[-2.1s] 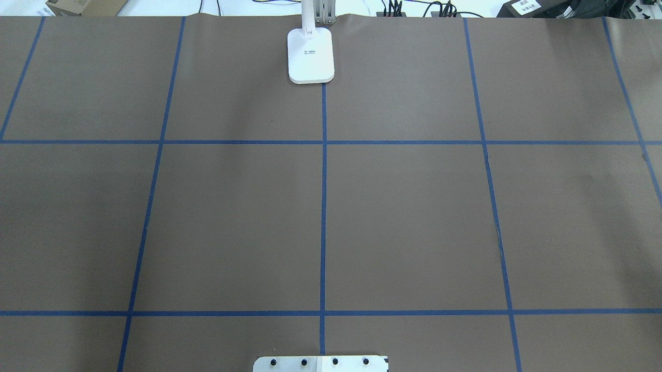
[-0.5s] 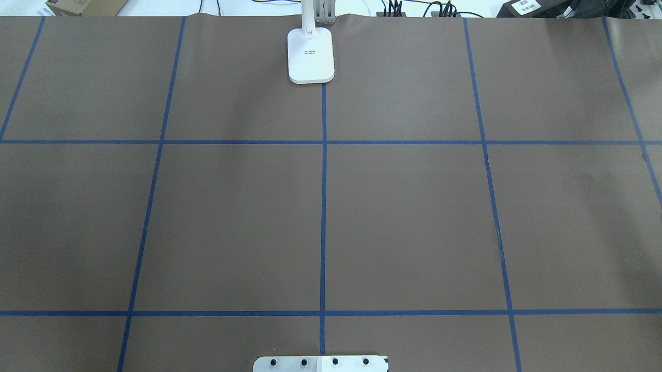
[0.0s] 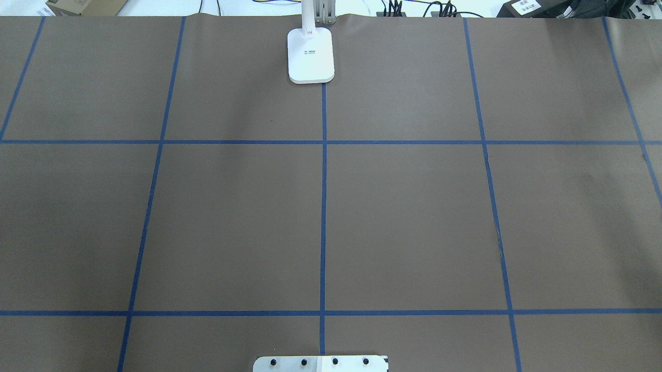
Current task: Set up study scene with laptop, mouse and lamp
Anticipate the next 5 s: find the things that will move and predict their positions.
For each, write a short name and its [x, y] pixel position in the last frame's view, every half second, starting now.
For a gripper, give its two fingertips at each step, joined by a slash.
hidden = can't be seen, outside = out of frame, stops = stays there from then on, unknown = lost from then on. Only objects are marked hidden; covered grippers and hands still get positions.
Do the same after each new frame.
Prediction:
open grey laptop: hidden hidden hidden [14, 181] [62, 171] [123, 157] [176, 169] [204, 160] [216, 151] [226, 143] [235, 134]
robot's left gripper: outside outside outside outside outside [62, 80]/[64, 78] [148, 101]/[149, 99] [182, 93]/[182, 91] [193, 86]/[194, 84] [207, 76]/[207, 75] [216, 69]/[216, 68]

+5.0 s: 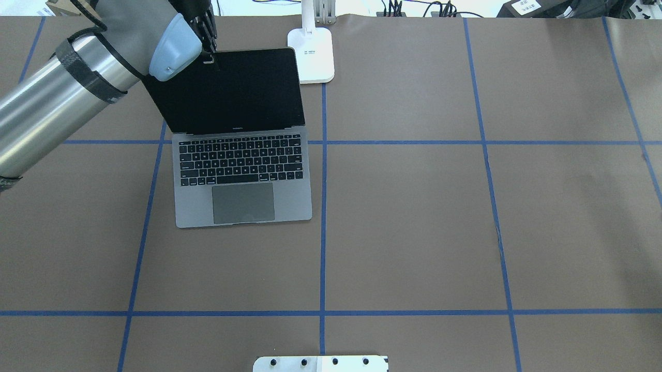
robot's left gripper: [215, 70]/[216, 68] [221, 66]/[221, 64] [225, 67]/[225, 66] [230, 74]/[232, 64] [218, 71]/[226, 37] [171, 80]/[189, 41] [137, 118]/[170, 85] [83, 159]/[128, 142] [31, 172]/[80, 166] [23, 173]/[72, 168] [23, 173]/[73, 167]

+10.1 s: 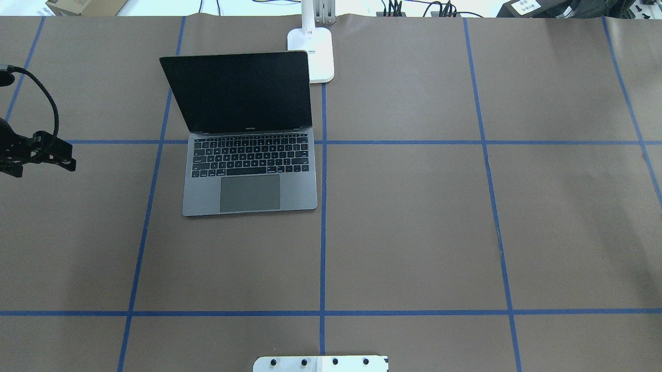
black mouse pad: hidden [634, 222] [565, 205] [513, 207] [464, 205] [422, 195] [400, 186] [389, 180] [374, 185] [369, 190] [366, 188]
robot's left gripper: [22, 171]/[72, 166] [13, 172]/[64, 167] outside/[41, 160] outside/[3, 149] outside outside outside outside stops
robot's right gripper: outside [653, 207]/[653, 207] [570, 191]/[570, 191] [506, 194]/[506, 194] [450, 179]/[450, 180] [405, 166]/[406, 166] [379, 154]/[379, 154] [371, 148]/[371, 149] [358, 154]/[358, 154] [352, 159]/[352, 159] [350, 157]/[350, 157]

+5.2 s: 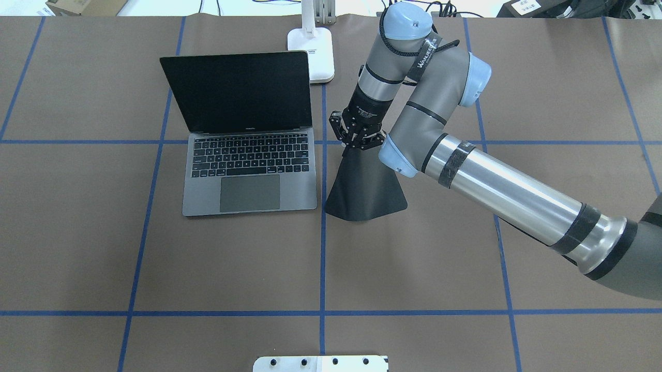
robot's right gripper: [348, 155]/[348, 155] [345, 153]/[345, 153] [331, 137]/[349, 143] [342, 95]/[377, 105] [412, 77]/[446, 88] [481, 88]/[520, 96] [537, 125]/[582, 126] [548, 138]/[593, 138] stops

